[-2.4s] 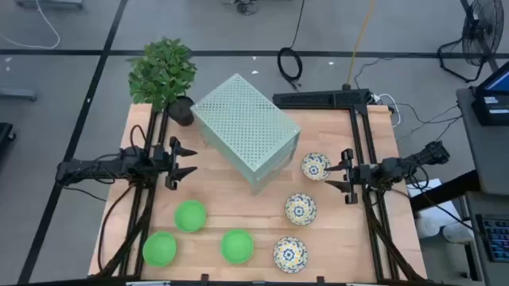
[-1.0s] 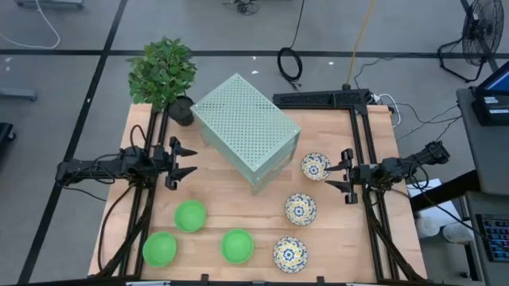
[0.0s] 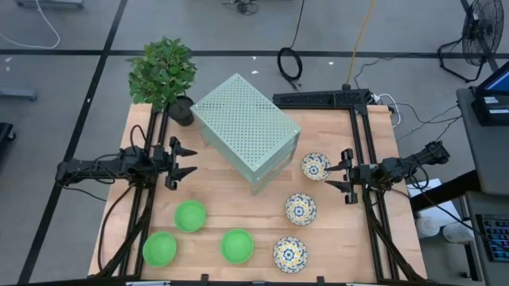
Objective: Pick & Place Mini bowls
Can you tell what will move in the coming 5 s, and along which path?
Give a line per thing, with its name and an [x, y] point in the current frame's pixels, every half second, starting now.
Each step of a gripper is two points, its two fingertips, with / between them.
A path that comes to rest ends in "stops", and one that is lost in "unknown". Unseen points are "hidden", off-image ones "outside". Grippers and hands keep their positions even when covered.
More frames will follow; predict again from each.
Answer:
robot's right gripper: [323, 181]/[323, 172] [323, 181]/[323, 172] [323, 181]/[323, 172] [323, 181]/[323, 172] [323, 181]/[323, 172] [323, 181]/[323, 172] [327, 178]/[326, 169] [328, 177]/[326, 168] [327, 149]/[332, 142] [331, 164]/[341, 157] [330, 161]/[340, 156]

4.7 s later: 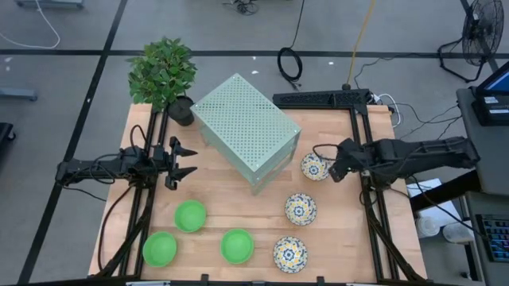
robot's right gripper: [333, 165]/[343, 158] [326, 164]/[335, 159] [323, 166]/[332, 161] [321, 163]/[328, 158] stops

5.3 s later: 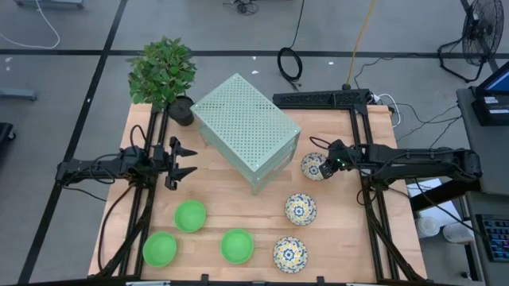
robot's right gripper: [324, 162]/[329, 159] [325, 161]/[328, 159] [326, 160]/[327, 160] [326, 160]/[327, 160] [323, 158]/[324, 158] [323, 156]/[323, 155] [323, 153]/[323, 152] [324, 151]/[324, 151] [325, 149]/[325, 149] stops

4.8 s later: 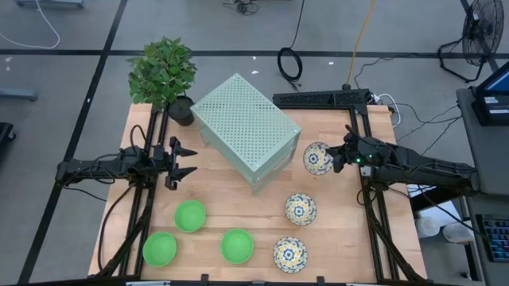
patterned yellow bowl: [318, 158] [319, 156] [318, 153] [317, 148] [317, 144] [318, 141] [320, 138] [324, 144] [326, 155] [322, 153] [317, 148]
robot's right gripper: [327, 147]/[327, 147] [327, 145]/[328, 145] [327, 142]/[327, 142] [326, 137]/[326, 136] [327, 133]/[327, 133] [328, 128]/[329, 128] [331, 126]/[331, 125] [335, 127]/[335, 127] [335, 139]/[335, 138] [328, 131]/[328, 131] [324, 129]/[324, 129]

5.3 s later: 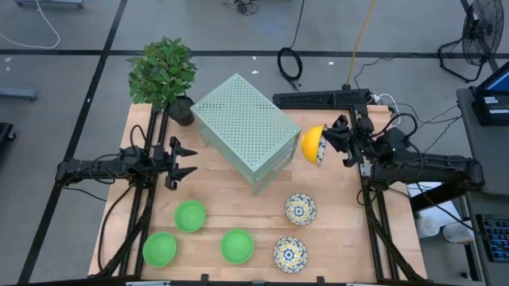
patterned yellow bowl: [313, 145] [296, 133] [279, 120] [265, 109] [256, 96] [263, 99] [274, 107] [279, 116] [282, 122] [282, 124] [279, 125]
robot's right gripper: [323, 128]/[323, 127] [313, 115]/[313, 115] [290, 98]/[290, 98] [273, 91]/[274, 91] [269, 74]/[269, 74] [267, 83]/[267, 83] [282, 94]/[282, 94] [291, 104]/[291, 104] [292, 108]/[292, 108] [289, 113]/[289, 113] [286, 113]/[287, 112]

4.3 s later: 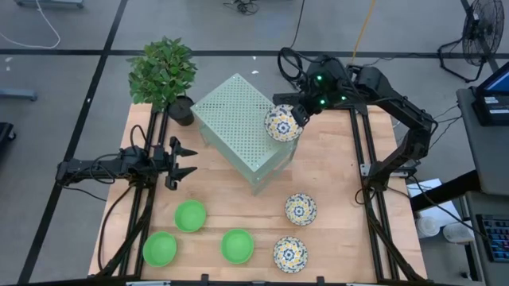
robot's right gripper: [291, 110]/[292, 110] [287, 113]/[287, 112] [285, 113]/[288, 111] [280, 109]/[285, 105] [292, 101]/[296, 97] [303, 131]/[303, 123] [305, 174]/[303, 165] [302, 200]/[301, 192] [308, 200]/[308, 193] [312, 198]/[314, 191] [309, 196]/[311, 189]

